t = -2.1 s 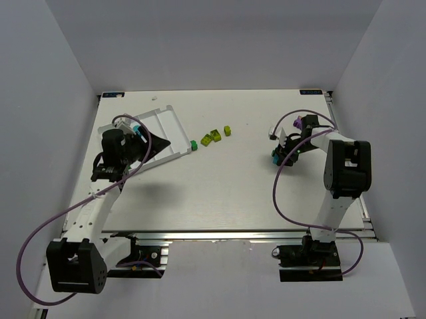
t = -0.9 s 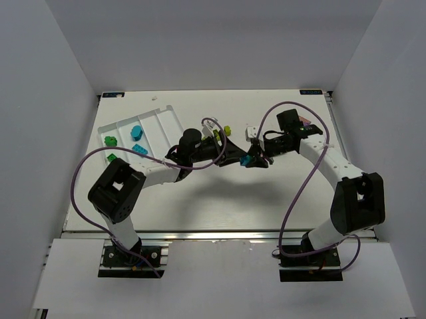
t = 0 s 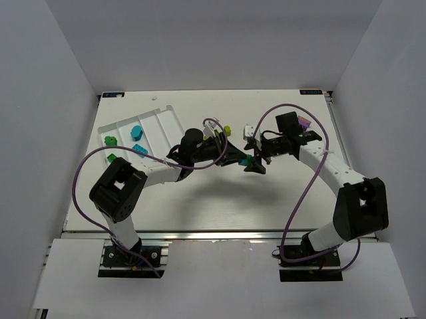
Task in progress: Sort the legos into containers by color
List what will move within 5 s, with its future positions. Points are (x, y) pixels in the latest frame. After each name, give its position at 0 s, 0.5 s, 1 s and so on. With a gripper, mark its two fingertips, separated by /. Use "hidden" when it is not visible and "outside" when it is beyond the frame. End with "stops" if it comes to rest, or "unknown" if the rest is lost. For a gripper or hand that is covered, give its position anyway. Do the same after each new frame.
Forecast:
small teal brick: (243, 162) (239, 162) (229, 159) (171, 139) (143, 153) (143, 154) (143, 154) hidden (143, 154) stops
square green brick: (249, 161) (248, 162) (246, 163) (246, 163) (246, 162) (242, 164) (232, 160) (224, 147) (220, 147) (217, 146) (218, 142)
robot's left gripper: (243, 159)/(246, 156) (242, 161)/(245, 159) (232, 158)/(235, 155) (167, 135)/(173, 131) (134, 154)/(141, 150) (130, 148)/(145, 141) (185, 153)/(194, 145) (207, 150)/(203, 136) (215, 148)/(210, 133) (217, 148)/(214, 137) (218, 146)/(217, 141)
robot's right gripper: (243, 169)/(244, 149) (245, 167)/(246, 154) (245, 168)/(244, 160) (246, 168)/(246, 160) (245, 167)/(245, 159) (242, 167)/(242, 160) (228, 163)/(228, 155) (221, 150)/(222, 142) (218, 152)/(218, 144) (214, 151)/(215, 144) (212, 146)/(214, 139)

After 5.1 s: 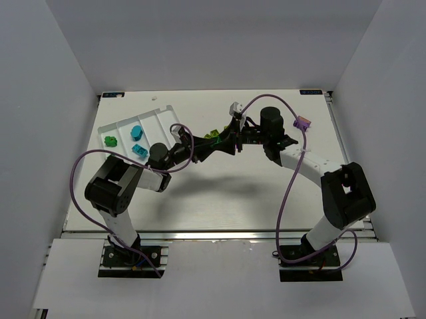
square green brick: (218, 142) (200, 131) (140, 143) (118, 151) (117, 151) (117, 151) hidden hidden (117, 151) stops
robot's left gripper: (218, 146)/(217, 141) (208, 136)/(206, 133) (140, 139)/(144, 135) (114, 162)/(118, 159) (107, 155)/(118, 147) (116, 136)/(116, 136) (162, 149)/(173, 144) (167, 151)/(179, 144) (169, 154)/(180, 148) (172, 156)/(183, 150) (176, 160)/(188, 153)
robot's right gripper: (212, 146)/(214, 139) (217, 150)/(224, 133) (236, 144)/(236, 144) (239, 151)/(244, 141) (245, 150)/(255, 134) (252, 138)/(253, 137) (261, 135)/(270, 127) (270, 137)/(280, 130) (276, 140)/(288, 135) (280, 138)/(292, 136) (278, 144)/(289, 143)

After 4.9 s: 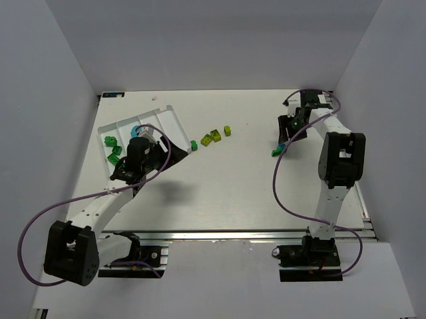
long green brick: (279, 152) (280, 152) (278, 151) hidden hidden hidden (246, 154) (218, 150) (166, 150) (116, 156) (118, 158)
small teal brick: (282, 146) hidden hidden hidden hidden hidden (243, 131) (243, 127) (243, 127) (240, 131) (229, 134)
robot's left gripper: (175, 160)/(187, 153) (177, 159)/(189, 153) (194, 160)/(206, 156) (231, 152)/(242, 150) (241, 147)/(252, 145) (242, 149)/(252, 148) (244, 149)/(249, 148) (234, 169)/(239, 168) (125, 143)/(131, 138) (109, 158)/(116, 153) (105, 158)/(118, 147)
robot's right gripper: (279, 143)/(290, 141) (277, 150)/(286, 148) (278, 148)/(285, 146) (260, 136)/(265, 136) (245, 139)/(250, 137) (243, 142)/(249, 140) (243, 140)/(249, 138) (243, 120)/(249, 118) (242, 134)/(246, 130) (240, 133)/(244, 128) (228, 137)/(230, 131)

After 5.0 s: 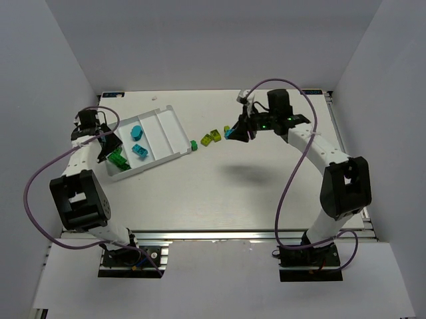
small teal brick: (229, 134) (175, 141) (144, 158) (144, 159) (144, 159) (144, 159) hidden hidden hidden hidden hidden
small rounded green brick: (194, 145) (194, 145) (194, 145) (194, 145) (194, 145) (194, 145) (194, 145) (194, 145) (194, 146) (198, 148) (206, 150)
robot's left gripper: (105, 157)/(118, 147) (115, 146)/(118, 143) (122, 160)/(127, 153) (123, 159)/(129, 153) (137, 146)/(137, 146) (181, 141)/(193, 138) (161, 145)/(171, 141) (144, 160)/(156, 151) (144, 164)/(156, 155) (153, 164)/(165, 155) (183, 156)/(190, 148)
robot's right gripper: (228, 137)/(230, 131) (163, 145)/(163, 138) (141, 162)/(143, 154) (138, 158)/(142, 146) (157, 153)/(157, 153) (242, 139)/(244, 119) (211, 145)/(206, 130) (198, 154)/(192, 137) (197, 154)/(192, 139) (197, 152)/(195, 145) (208, 154)/(206, 146)

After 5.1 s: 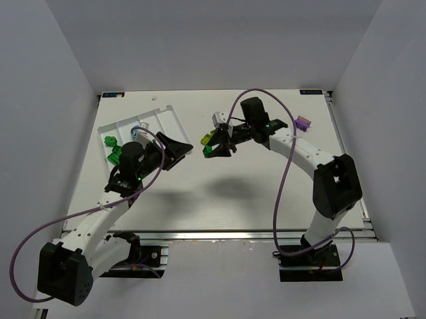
small rounded green brick: (207, 151) (199, 151) (191, 157) (189, 159) (152, 153) (121, 158) (122, 159) (122, 159) hidden (122, 159) (122, 159)
robot's left gripper: (185, 154)/(192, 146) (190, 152)/(195, 144) (190, 156)/(194, 149) (190, 158)/(192, 153) (162, 152)/(166, 147) (113, 159)/(118, 153) (106, 153)/(117, 142) (134, 152)/(141, 143) (139, 161)/(146, 152) (138, 166)/(145, 156) (142, 166)/(148, 156)
robot's right gripper: (207, 155)/(205, 147) (198, 155)/(196, 147) (189, 162)/(188, 153) (188, 162)/(187, 153) (201, 159)/(204, 140) (239, 142)/(240, 139) (276, 120)/(287, 114) (294, 123)/(312, 123) (298, 123)/(315, 131) (297, 119)/(311, 129) (298, 118)/(308, 125)

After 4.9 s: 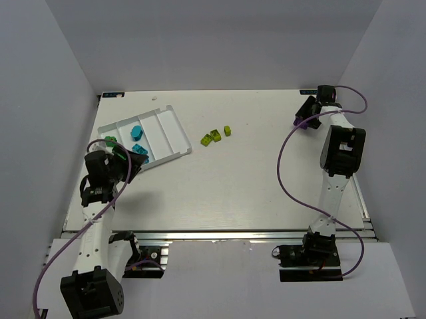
purple brick with brown plate: (302, 123) (286, 124) (246, 119) (242, 107) (237, 121) (233, 135) (230, 141) (229, 141) (227, 135) stops
robot's left gripper: (141, 166)/(147, 156) (176, 162)/(183, 154) (207, 153)/(213, 147) (212, 133)/(213, 128) (212, 124)/(218, 120) (215, 137)/(225, 134) (218, 141)/(228, 139) (218, 142)/(227, 141) (215, 136)/(224, 135) (219, 141)/(227, 140) (223, 143)/(228, 142)
robot's right gripper: (298, 118)/(309, 125) (280, 120)/(290, 124) (244, 117)/(249, 115) (241, 107)/(240, 101) (233, 124)/(236, 111) (230, 146)/(230, 130) (227, 150)/(227, 134) (227, 151)/(226, 135) (223, 144)/(225, 128) (221, 146)/(222, 130) (222, 150)/(223, 133)

